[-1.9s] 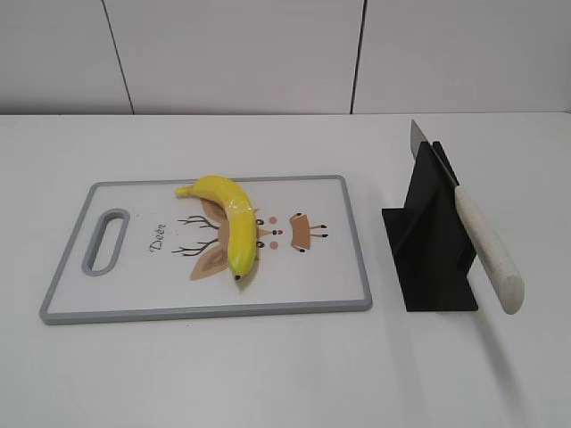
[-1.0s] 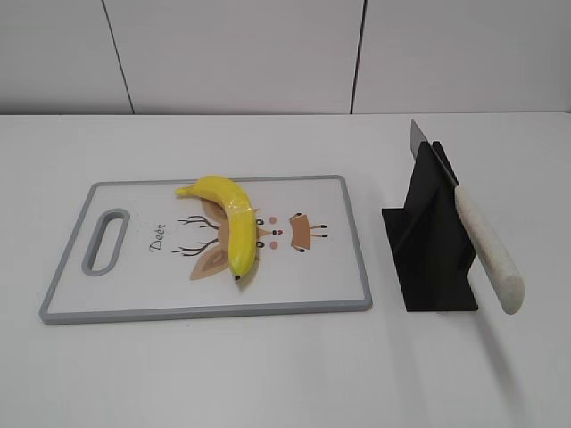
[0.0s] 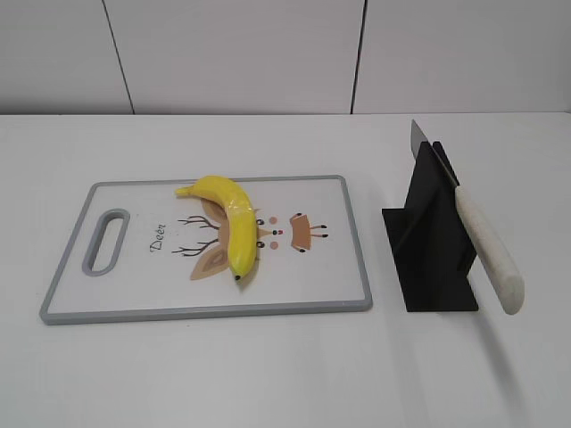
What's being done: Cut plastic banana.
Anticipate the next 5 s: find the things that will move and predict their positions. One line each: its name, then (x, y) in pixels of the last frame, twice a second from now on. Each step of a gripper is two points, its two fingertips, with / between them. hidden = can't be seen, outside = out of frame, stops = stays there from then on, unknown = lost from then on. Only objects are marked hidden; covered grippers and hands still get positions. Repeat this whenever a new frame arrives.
kitchen knife with cream handle: (469, 212) (469, 212) (469, 212) (469, 212) (470, 212) (476, 193) (481, 173) (482, 106) (486, 70) (489, 52) (477, 39)
robot's right gripper: outside outside (542, 212)/outside (474, 250)/(533, 246) (453, 282)/(495, 279) (471, 265)/(492, 265) (493, 224)/(514, 223) (501, 133)/(520, 132) (507, 96)/(527, 96) (509, 80)/(530, 79) (511, 69)/(531, 67)

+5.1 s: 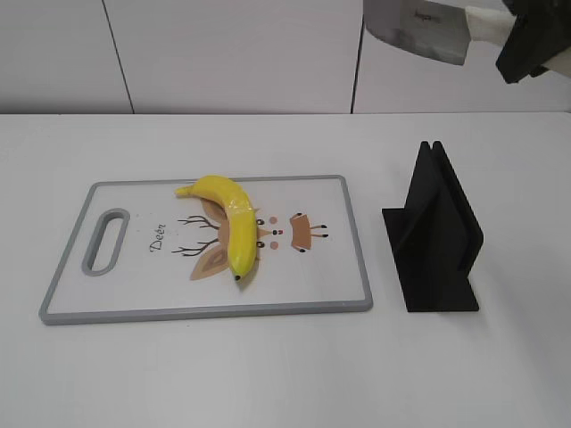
kitchen knife with cream handle: (473, 37) (397, 58) (327, 80) (270, 90) (254, 107) (245, 106) (253, 132) (261, 172) (264, 190) (261, 160) (261, 145)
robot's left gripper: outside outside outside (56, 8)/(67, 63) (151, 82)/(147, 132) (158, 118)/(157, 123) (168, 138)/(168, 139) (195, 231)/(195, 231) (194, 229)/(194, 230) (186, 188)/(186, 188) (184, 147)/(185, 174)
robot's right gripper: (512, 70)/(530, 66) (459, 91)/(465, 80) (395, 99)/(396, 88) (347, 113)/(346, 103) (333, 126)/(330, 115) (323, 122)/(320, 111) (322, 143)/(320, 133) (328, 224)/(326, 215) (329, 222)/(326, 213) (332, 176)/(330, 166) (335, 163)/(332, 152)

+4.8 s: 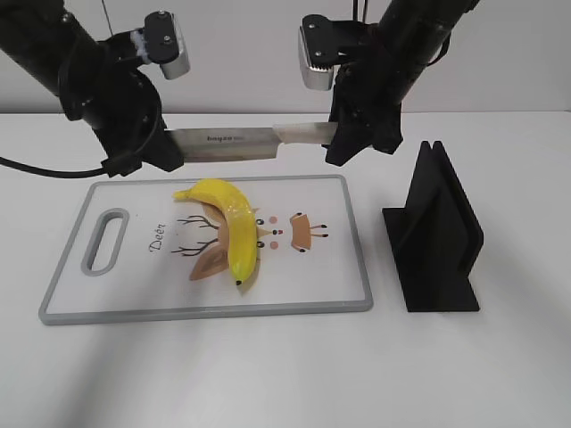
kitchen knife with cream handle: (259, 141) (264, 154) (296, 111) (343, 69) (402, 86) (448, 112) (494, 137) (521, 161) (505, 149) (484, 182) (476, 205)
robot's left gripper: (183, 158)/(183, 165) (181, 132)/(190, 178) (72, 83)/(115, 107) outside outside outside outside stops
robot's right gripper: (332, 163)/(330, 153) (336, 162)/(334, 152) (361, 127)/(364, 117) (370, 98)/(381, 94) (430, 125)/(445, 122) (471, 174)/(488, 172) (500, 202)/(520, 202) (542, 215)/(564, 217) (510, 198)/(530, 200) (487, 227)/(506, 228) (476, 251)/(497, 253)

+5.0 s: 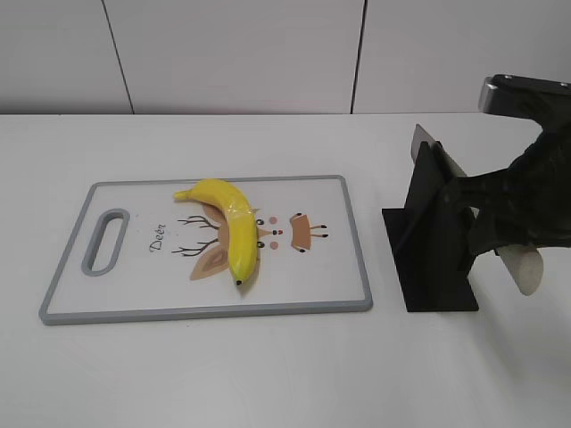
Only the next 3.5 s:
kitchen knife with cream handle: (476, 205) (474, 213) (472, 218) stops
robot's right gripper: (476, 251)/(497, 253) (444, 206)/(513, 208) (548, 150)/outside outside outside stops

